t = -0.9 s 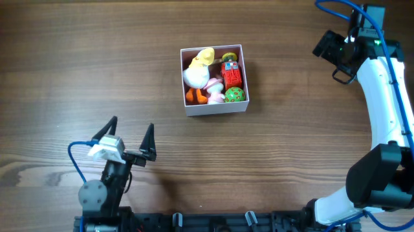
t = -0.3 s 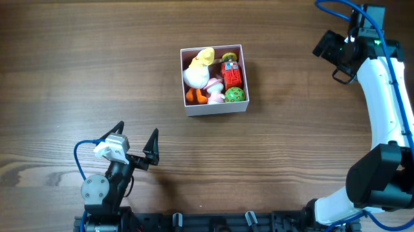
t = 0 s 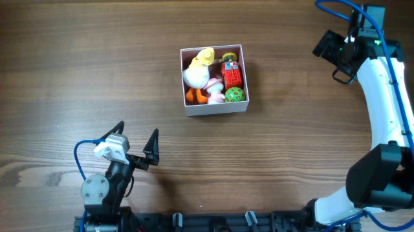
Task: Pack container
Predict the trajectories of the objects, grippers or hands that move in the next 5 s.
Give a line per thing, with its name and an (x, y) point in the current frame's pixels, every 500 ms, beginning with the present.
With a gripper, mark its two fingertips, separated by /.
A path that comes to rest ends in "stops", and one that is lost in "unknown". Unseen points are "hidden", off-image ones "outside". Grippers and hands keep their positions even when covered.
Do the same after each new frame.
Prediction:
robot's right gripper: (324, 47)/(352, 65) (324, 47)/(352, 65) (324, 47)/(352, 65) (317, 18)/(351, 30) (332, 23)/(372, 33) (324, 79)/(362, 84) (314, 107)/(351, 110) (308, 115)/(344, 116) (298, 119)/(332, 120) stops

